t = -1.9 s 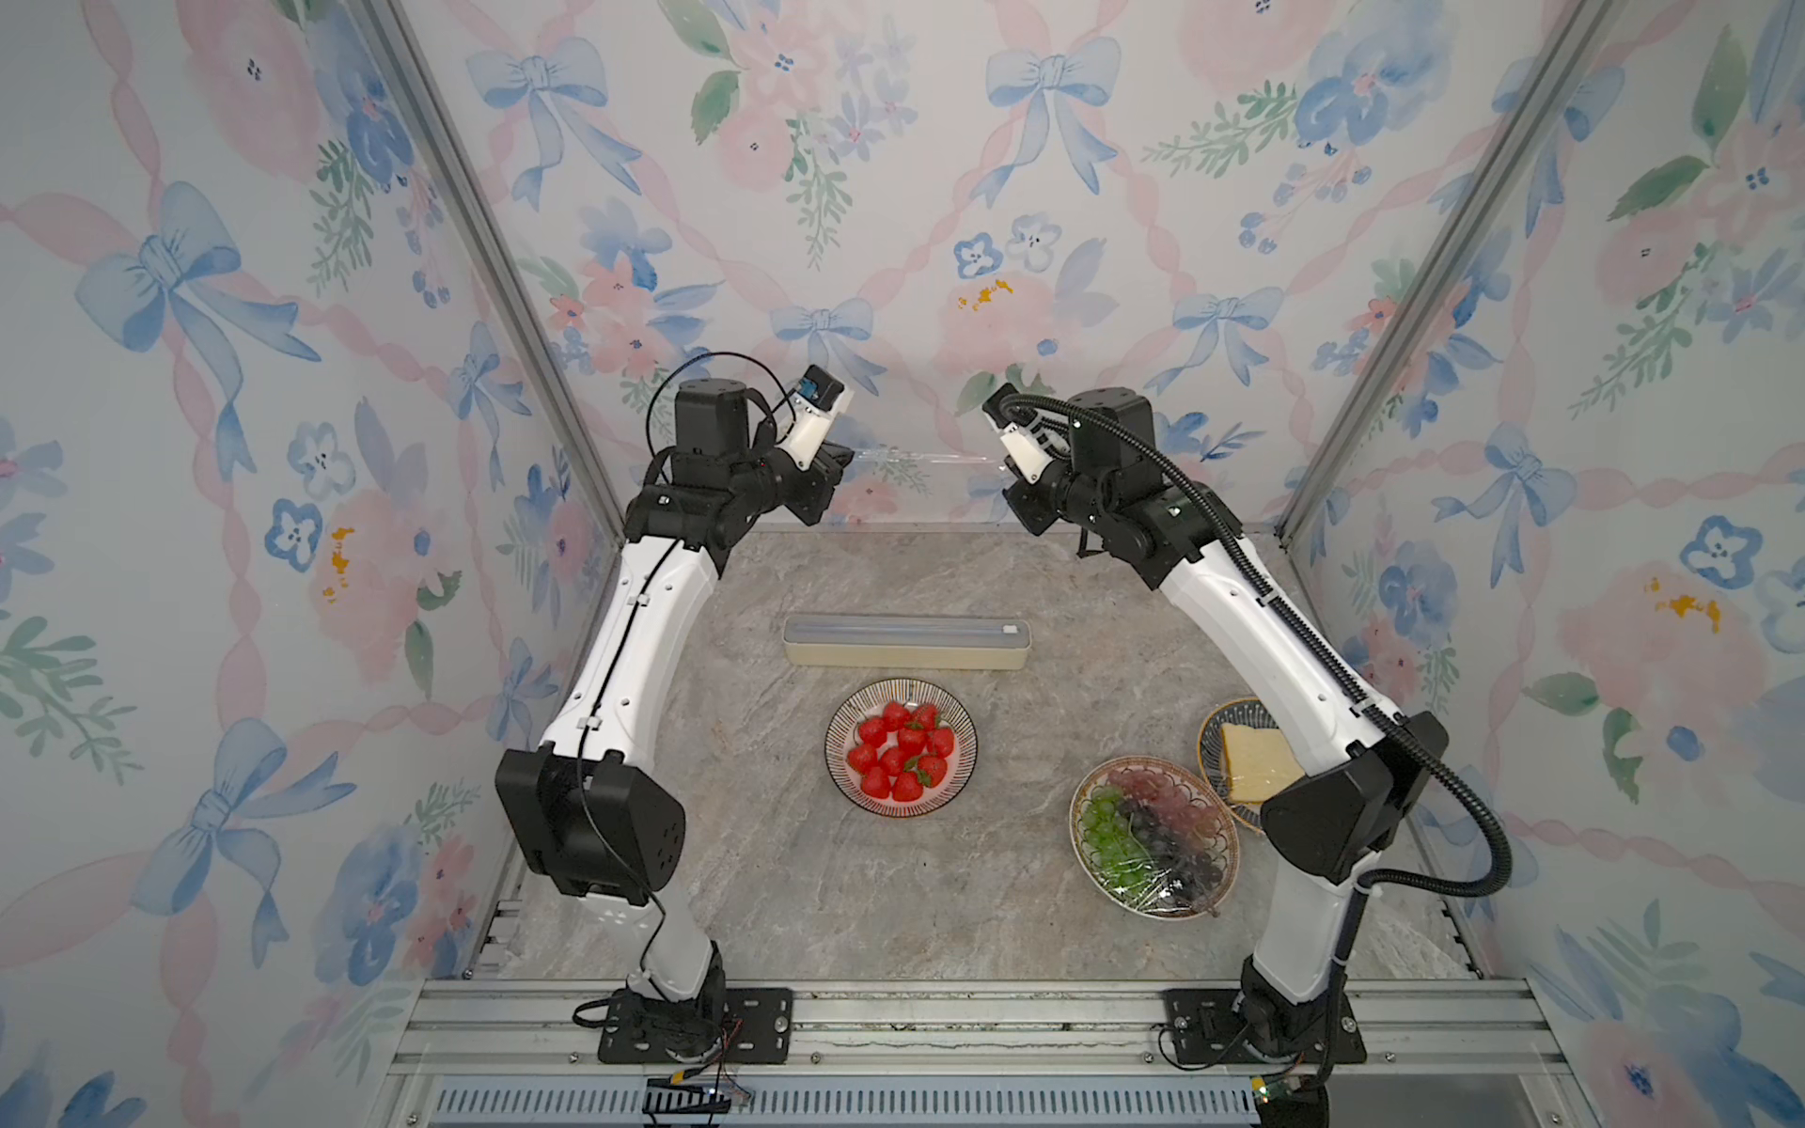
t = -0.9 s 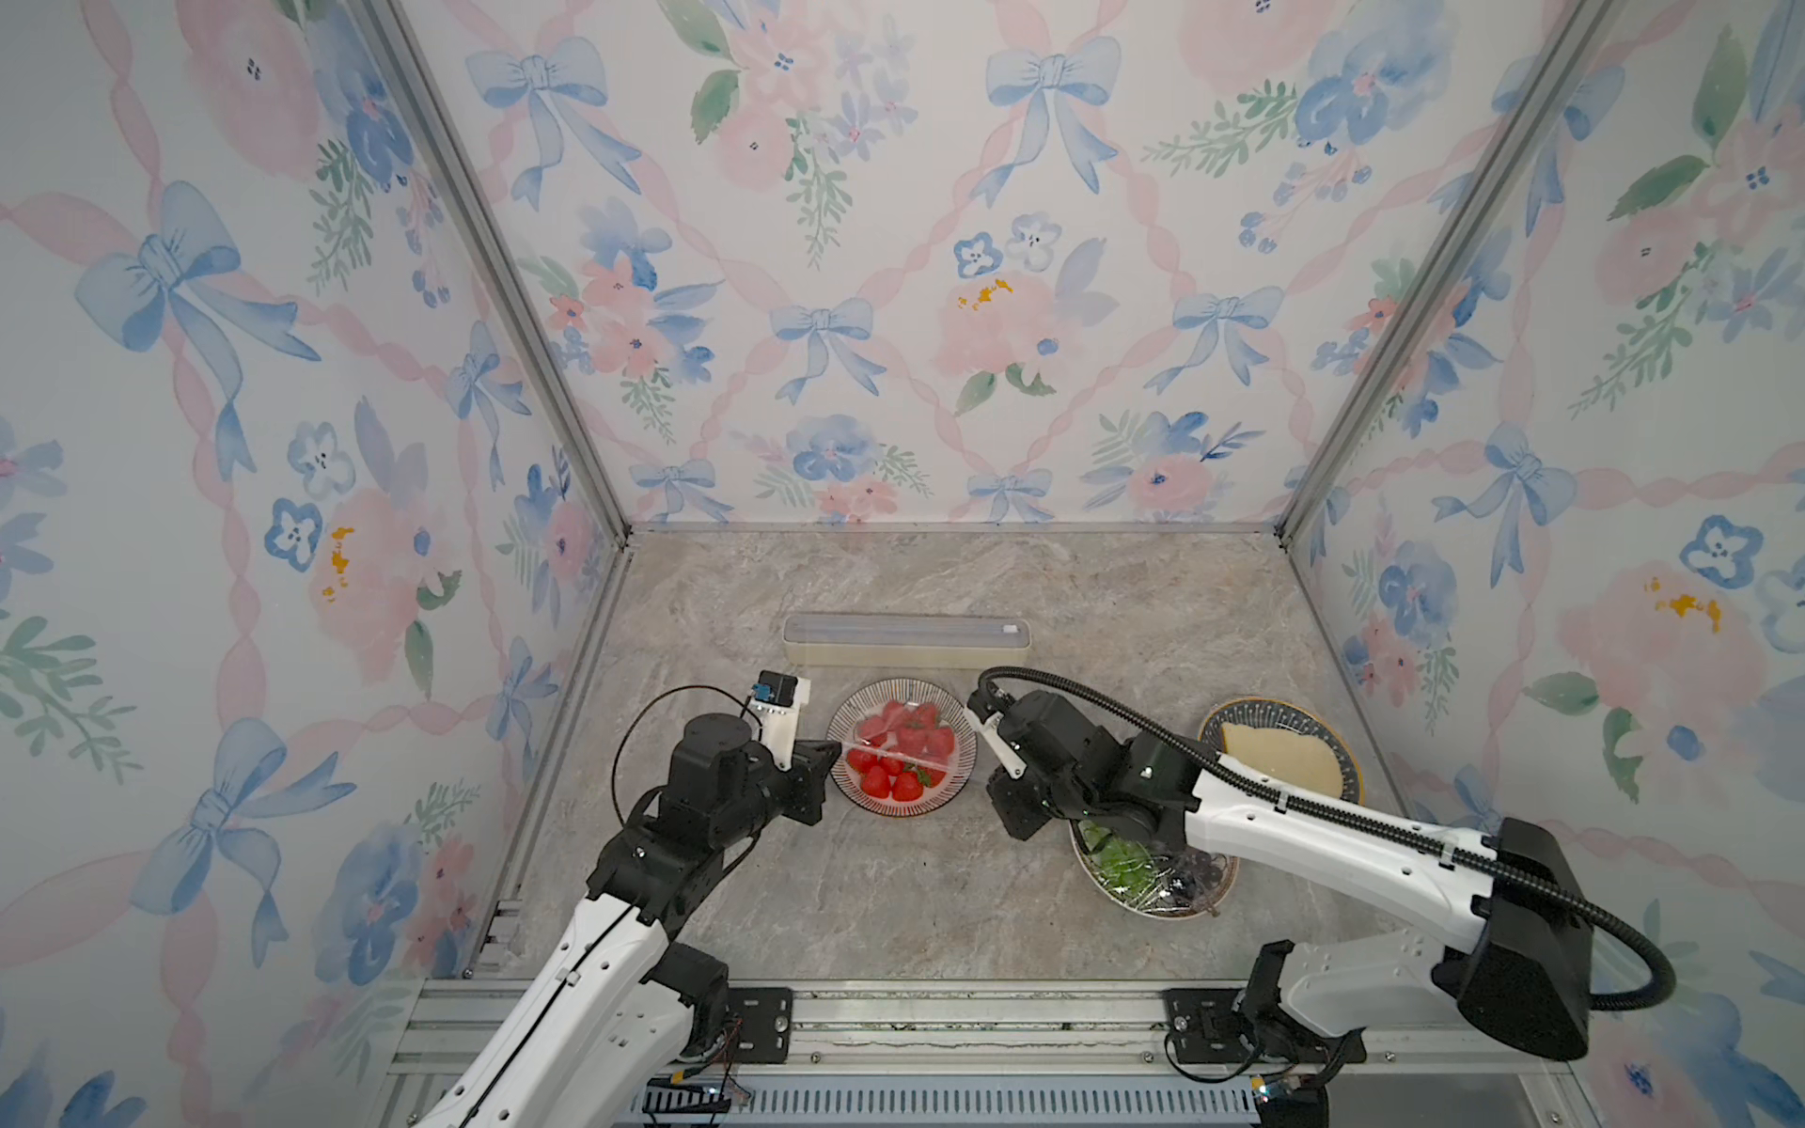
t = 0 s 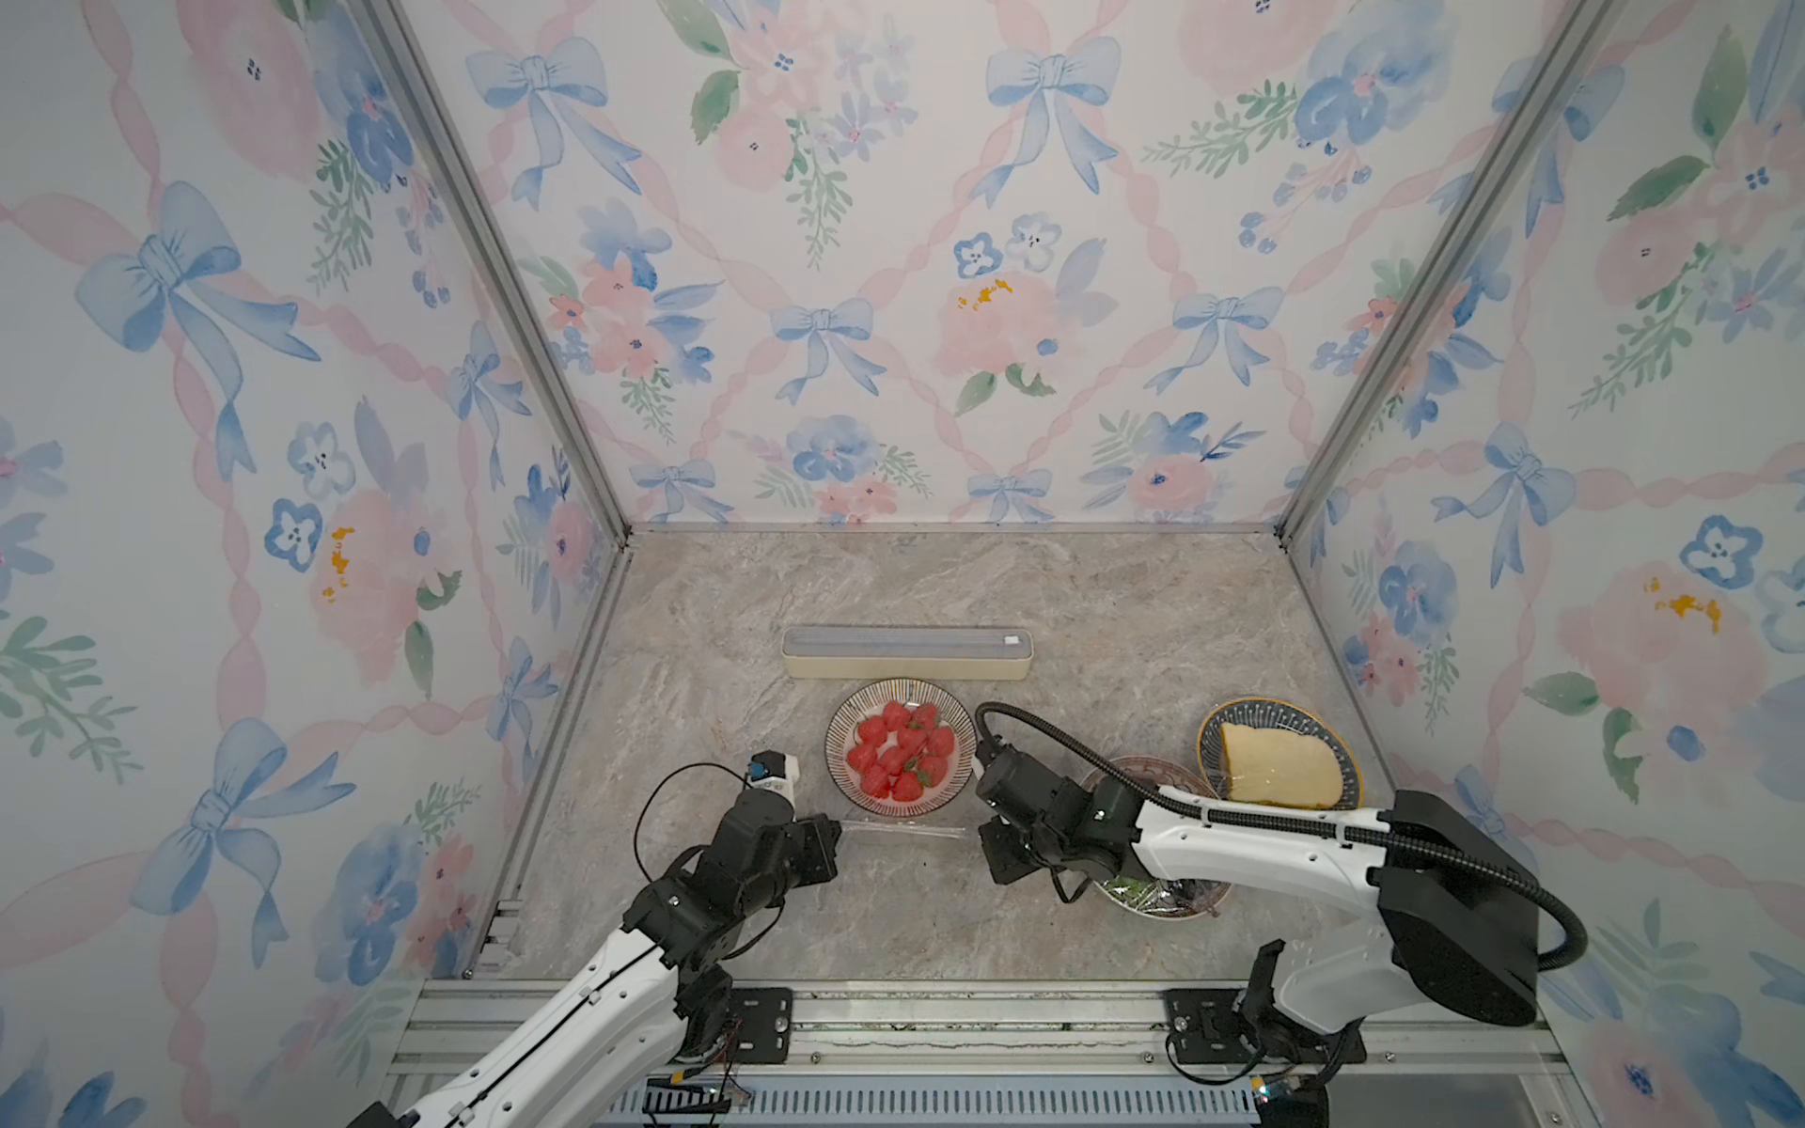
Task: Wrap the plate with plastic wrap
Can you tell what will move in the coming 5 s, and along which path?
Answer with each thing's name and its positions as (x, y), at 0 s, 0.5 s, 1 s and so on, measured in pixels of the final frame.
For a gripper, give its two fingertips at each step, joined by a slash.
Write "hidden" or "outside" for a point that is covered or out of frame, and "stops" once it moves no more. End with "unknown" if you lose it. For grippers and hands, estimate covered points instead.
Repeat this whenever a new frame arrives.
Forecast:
robot's left gripper: (836, 828)/(838, 828) (838, 828)/(840, 827) (829, 787)/(845, 784) (770, 745)/(811, 733) (830, 810)/(880, 792) (854, 790)/(896, 771) (858, 765)/(900, 748) (832, 750)/(878, 735) (850, 742)/(895, 731) (830, 766)/(880, 755) (877, 640)/(931, 651)
robot's right gripper: (992, 842)/(995, 841) (990, 820)/(992, 820) (987, 789)/(1001, 787) (995, 766)/(1055, 760) (936, 788)/(989, 806) (932, 761)/(980, 786) (914, 737)/(961, 760) (947, 736)/(1000, 753) (924, 730)/(978, 744) (935, 756)/(991, 765) (1066, 664)/(1110, 678)

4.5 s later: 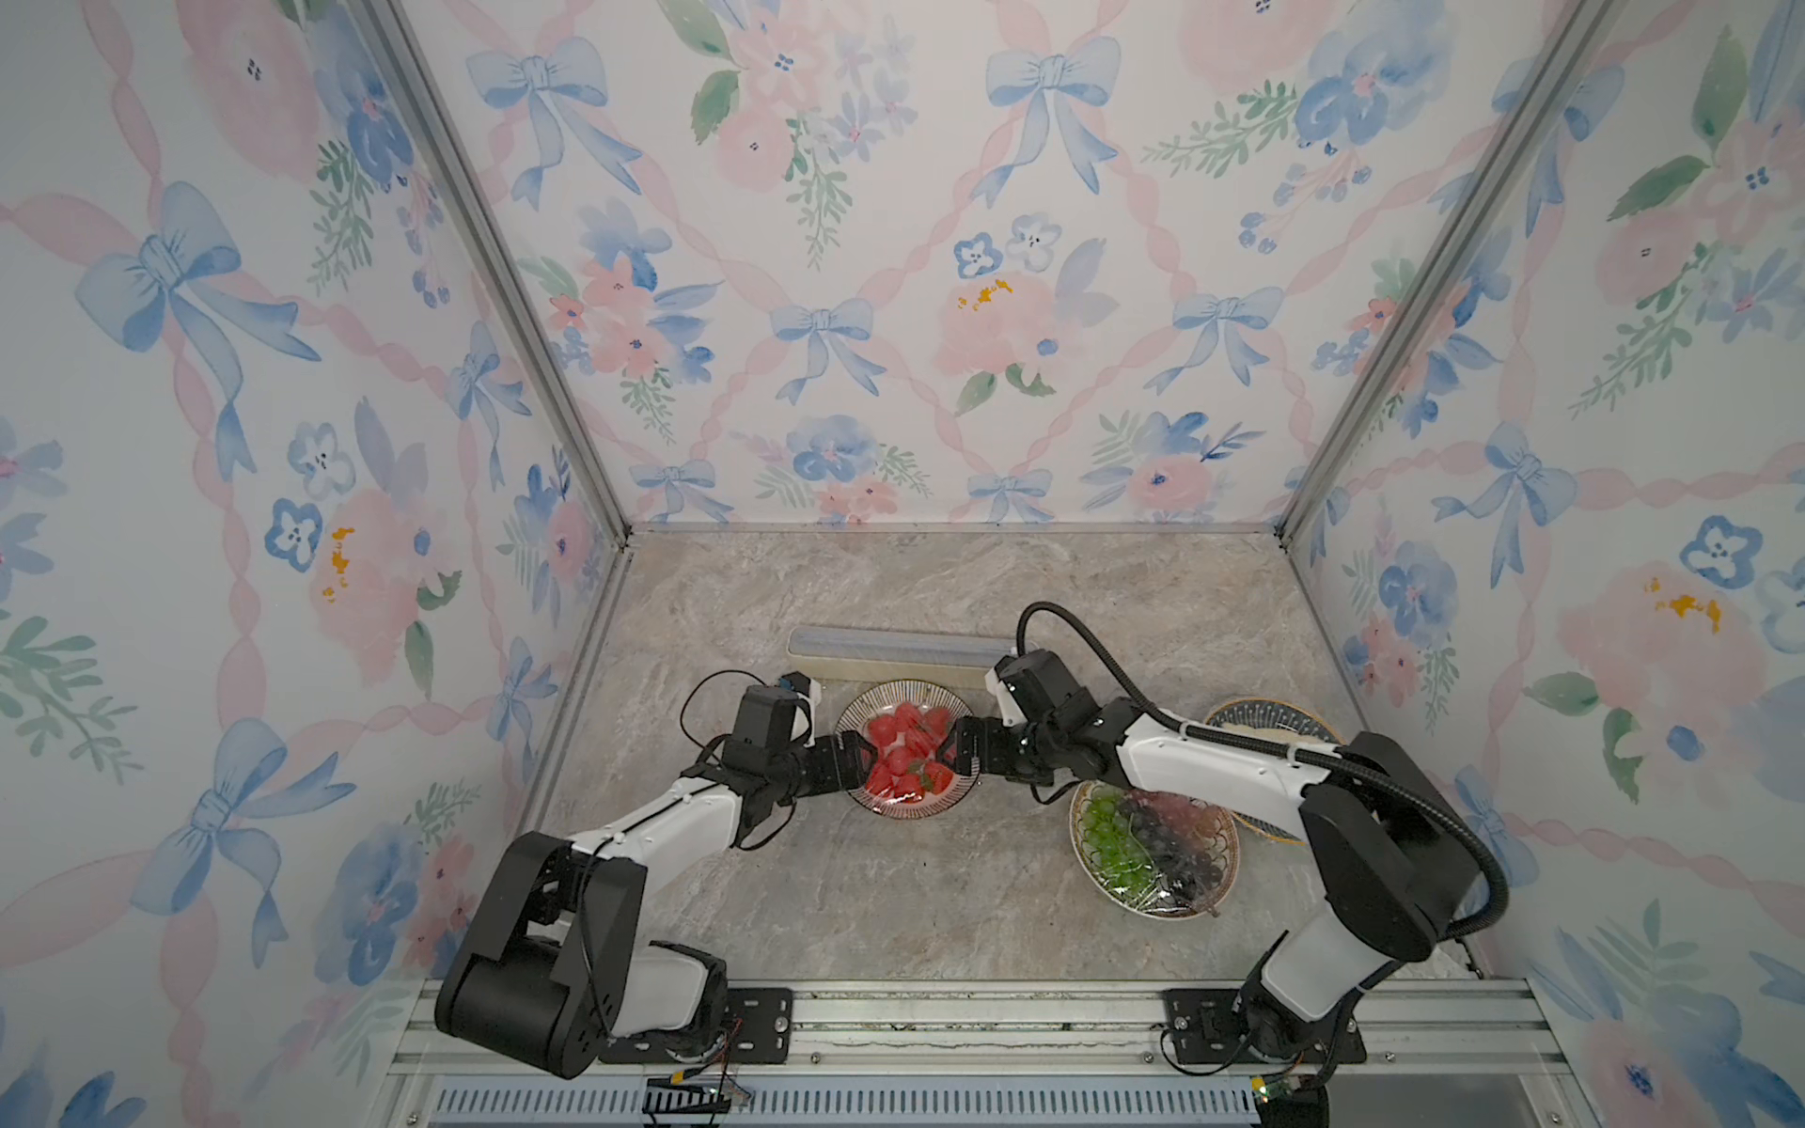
robot's left gripper: (825, 764)/(876, 754) (888, 634)/(942, 647) (972, 631)/(1024, 656) (974, 626)/(1025, 657) (964, 624)/(1011, 656) (959, 624)/(1005, 656) (953, 626)/(1000, 658) (974, 634)/(1022, 670) (969, 597)/(1024, 631) (979, 613)/(1030, 646) (966, 613)/(1015, 643)
robot's right gripper: (941, 754)/(998, 763) (1065, 660)/(1109, 674) (1036, 657)/(1072, 671) stops

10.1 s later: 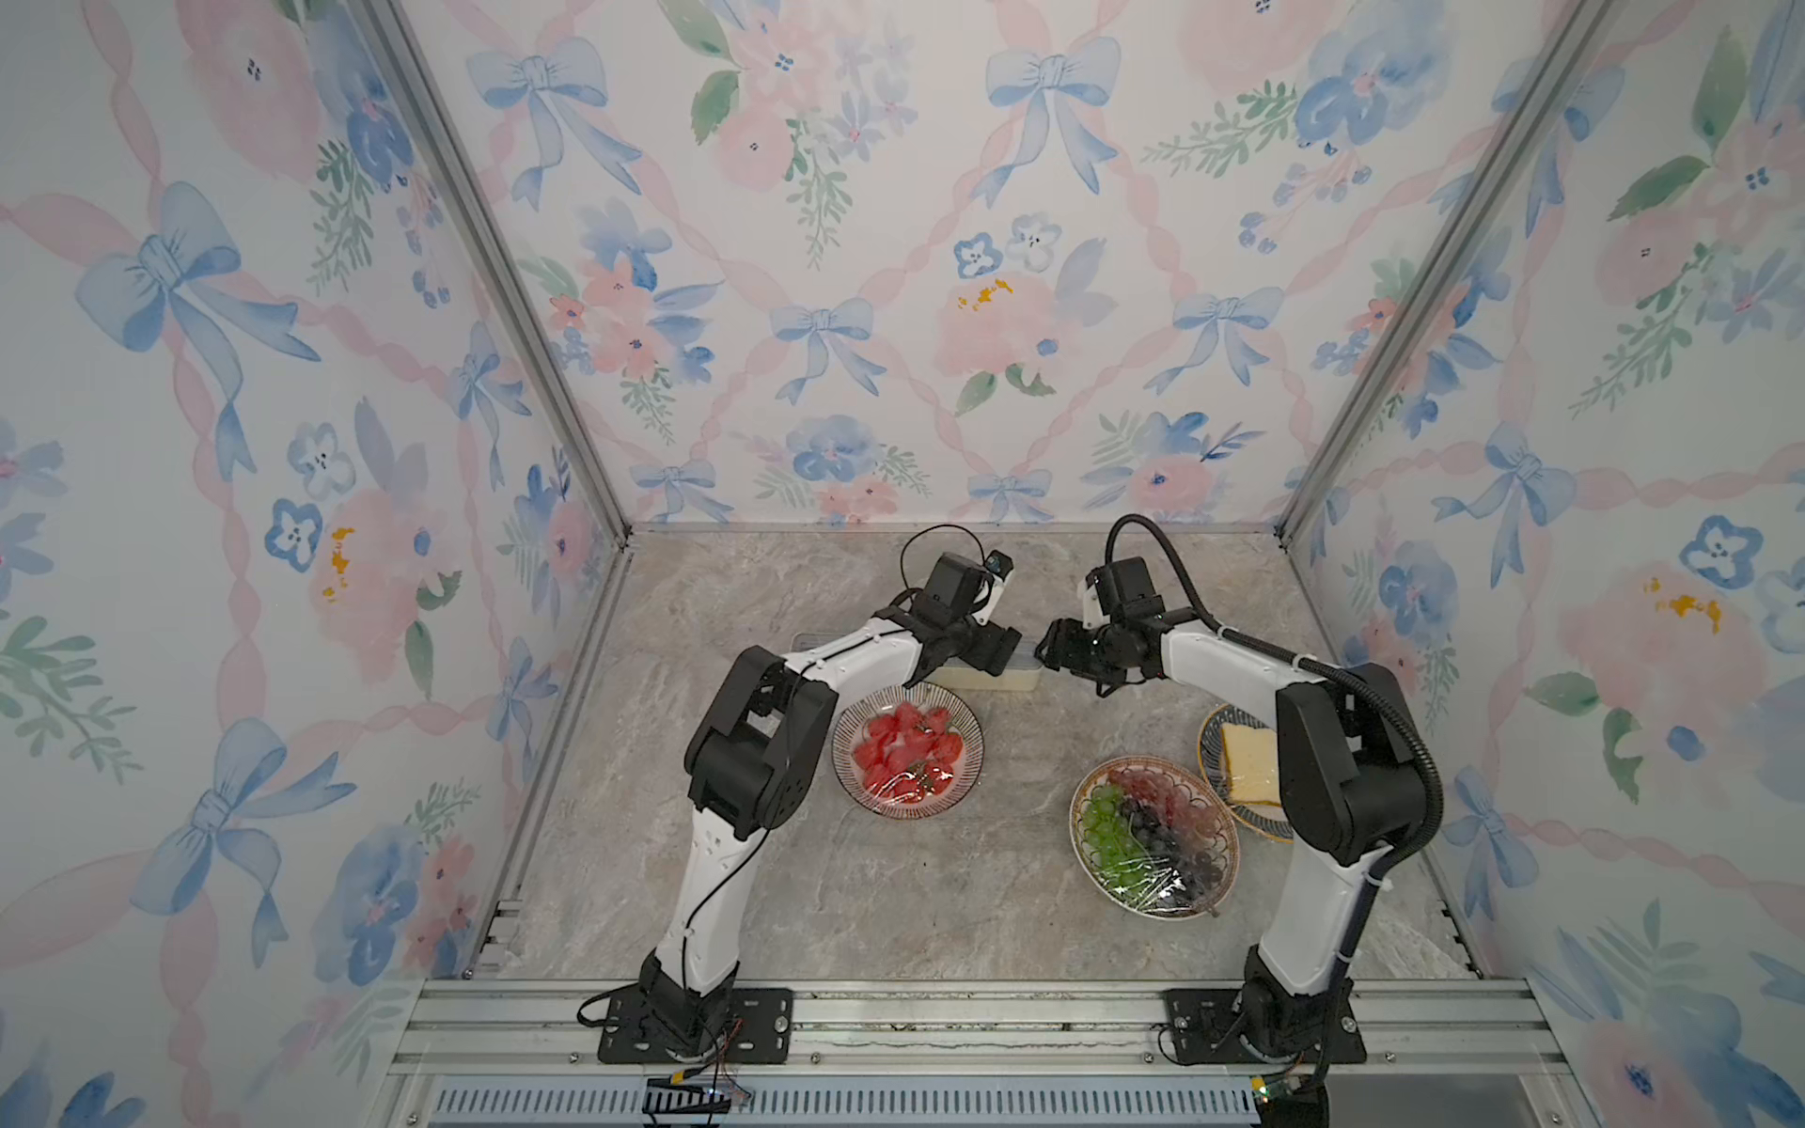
small white slide cutter: hidden hidden hidden hidden hidden hidden (807, 649) hidden (815, 612) stops
robot's left gripper: (966, 614)/(1015, 643) (929, 614)/(978, 642) (887, 616)/(939, 641) (817, 621)/(874, 639) (768, 623)/(828, 636) (752, 624)/(815, 630) (790, 670)/(840, 653) (825, 654)/(862, 633) (798, 635)/(840, 618) (875, 671)/(906, 668) (866, 698)/(902, 696)
robot's right gripper: (1036, 655)/(1072, 666) (1037, 655)/(1074, 665) (1038, 655)/(1074, 665) (1040, 655)/(1076, 665) (1040, 655)/(1077, 665) (1043, 651)/(1085, 661) (1023, 657)/(1077, 674) (986, 647)/(1028, 673) (993, 625)/(1037, 638) (922, 667)/(965, 669) (926, 700)/(970, 701)

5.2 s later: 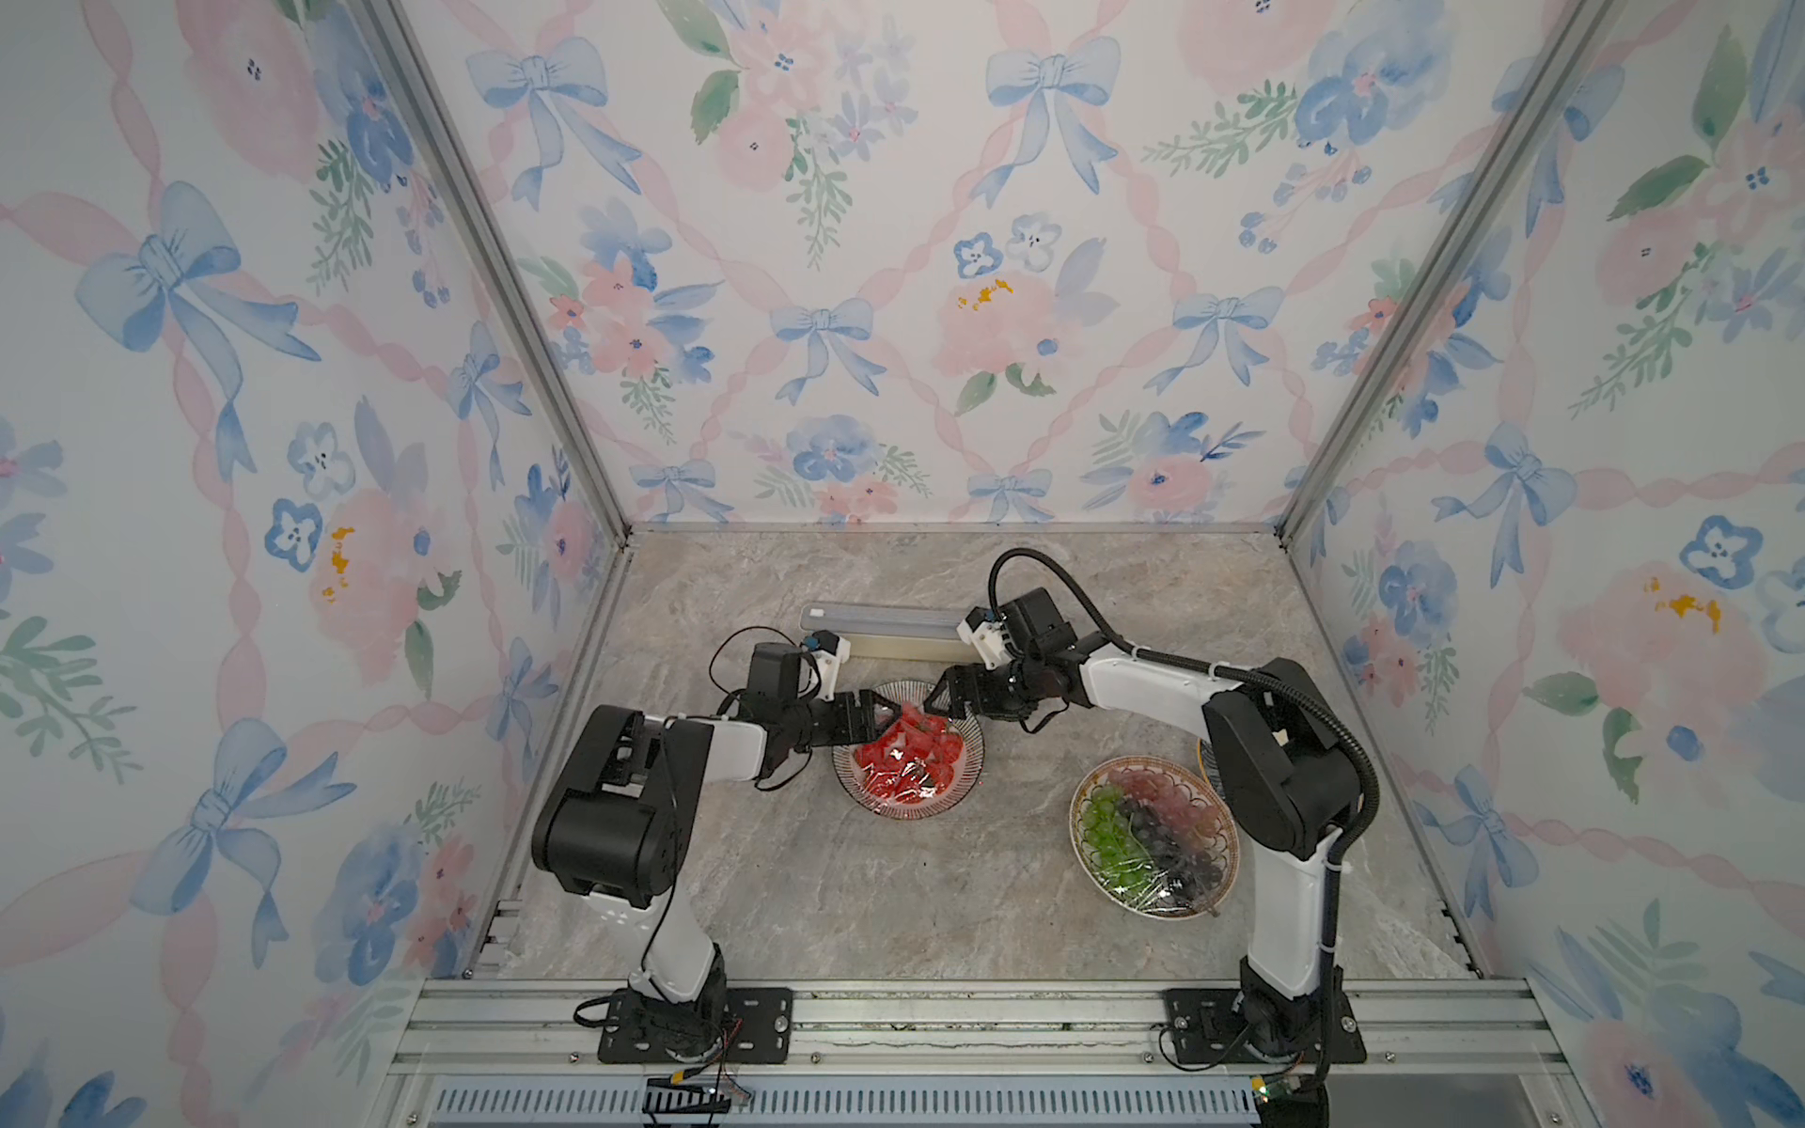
robot's left gripper: (864, 717)/(900, 713) (856, 745)/(888, 732) (807, 732)/(832, 717) (818, 767)/(832, 758) (828, 763)/(829, 763) (818, 765)/(819, 764) (819, 770)/(822, 768) (755, 748)/(797, 727) (762, 792)/(807, 755) (774, 807)/(816, 766) (780, 813)/(822, 773)
robot's right gripper: (926, 708)/(969, 711) (917, 733)/(956, 741) (950, 722)/(990, 732) (951, 731)/(990, 737) (951, 732)/(990, 739) (946, 740)/(985, 746) (920, 761)/(958, 771) (931, 728)/(976, 718) (851, 706)/(884, 682) (836, 719)/(865, 696) (845, 729)/(873, 706)

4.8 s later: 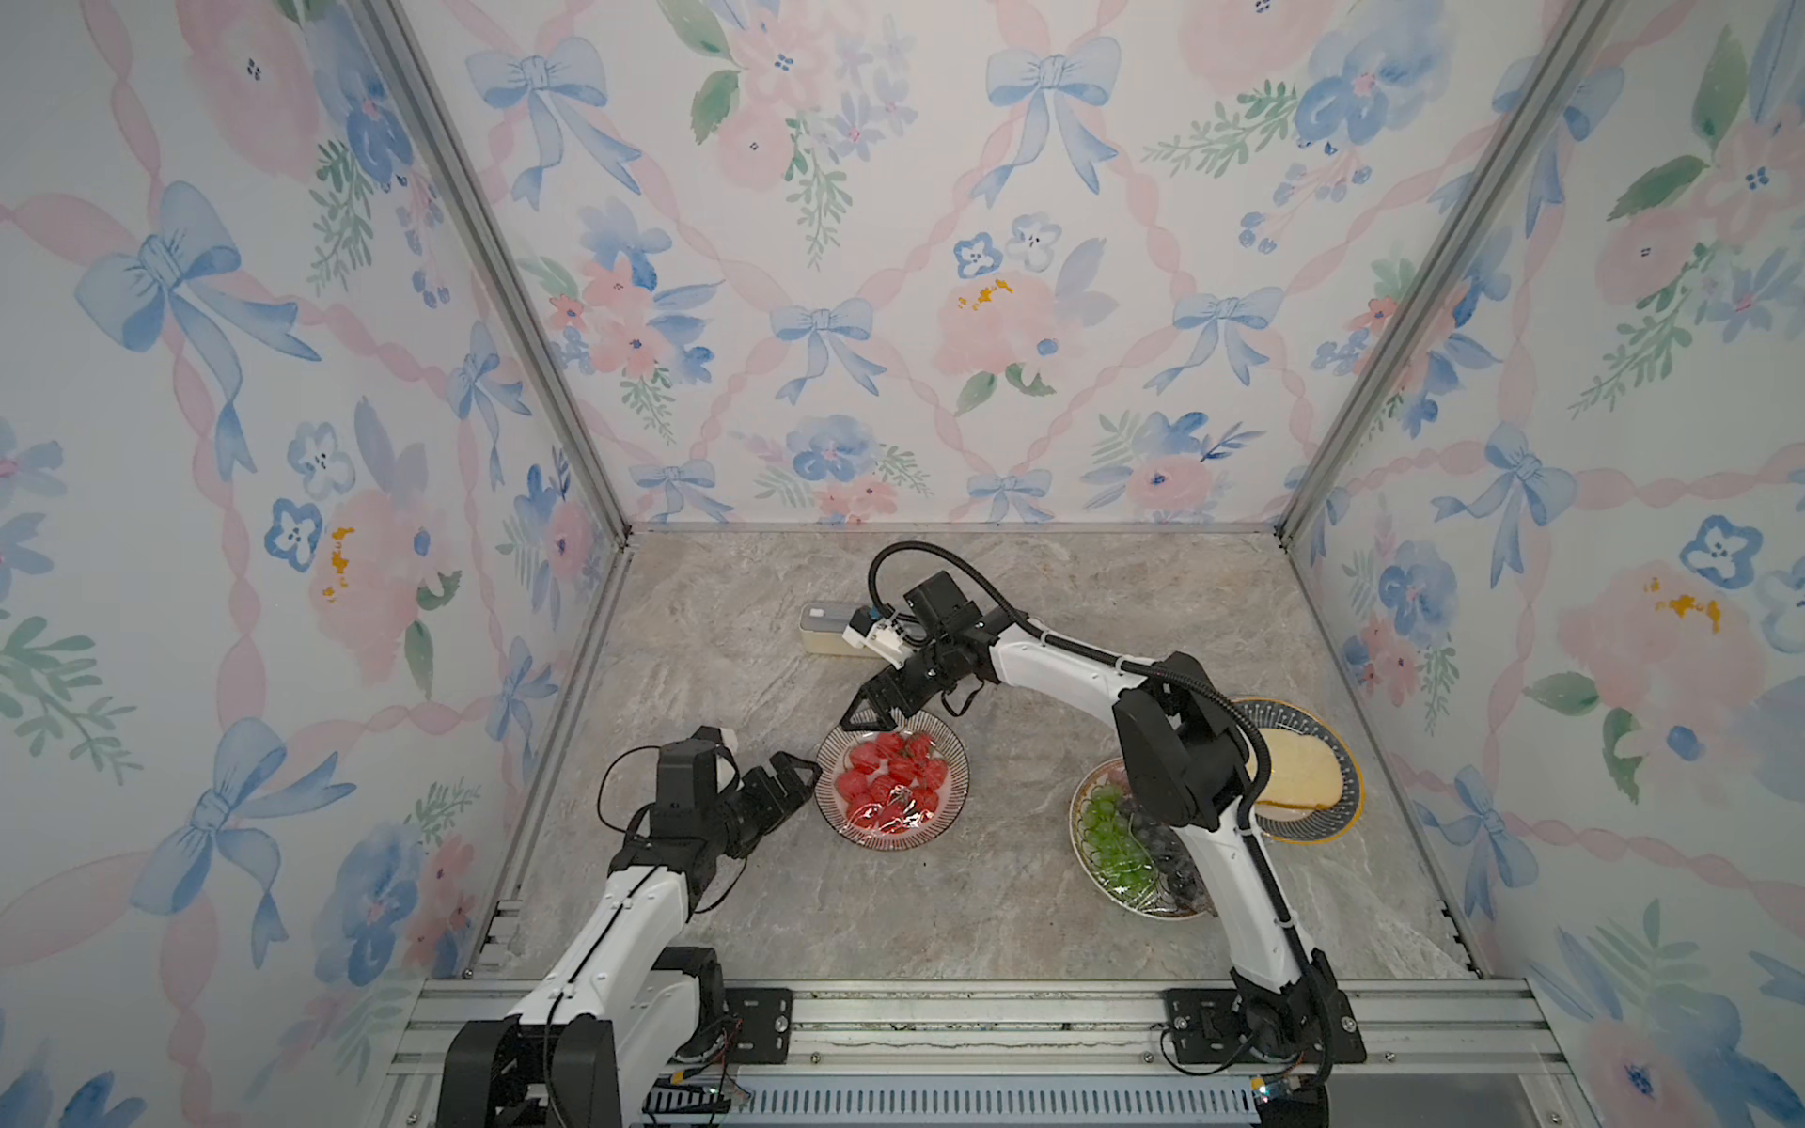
robot's left gripper: (777, 811)/(819, 770) (787, 815)/(829, 776) (807, 820)/(848, 784) (829, 819)/(870, 784) (865, 823)/(908, 793) (860, 800)/(906, 774) (865, 798)/(912, 774) (811, 749)/(862, 730) (704, 664)/(775, 645) (698, 678)/(770, 670) (715, 688)/(784, 690)
robot's right gripper: (841, 728)/(869, 704) (856, 734)/(887, 718) (874, 748)/(906, 744) (941, 738)/(993, 741) (910, 766)/(965, 779) (938, 750)/(995, 769) (914, 763)/(971, 789) (943, 722)/(996, 756) (1123, 656)/(1188, 675) (1172, 688)/(1242, 698) (1155, 687)/(1222, 688)

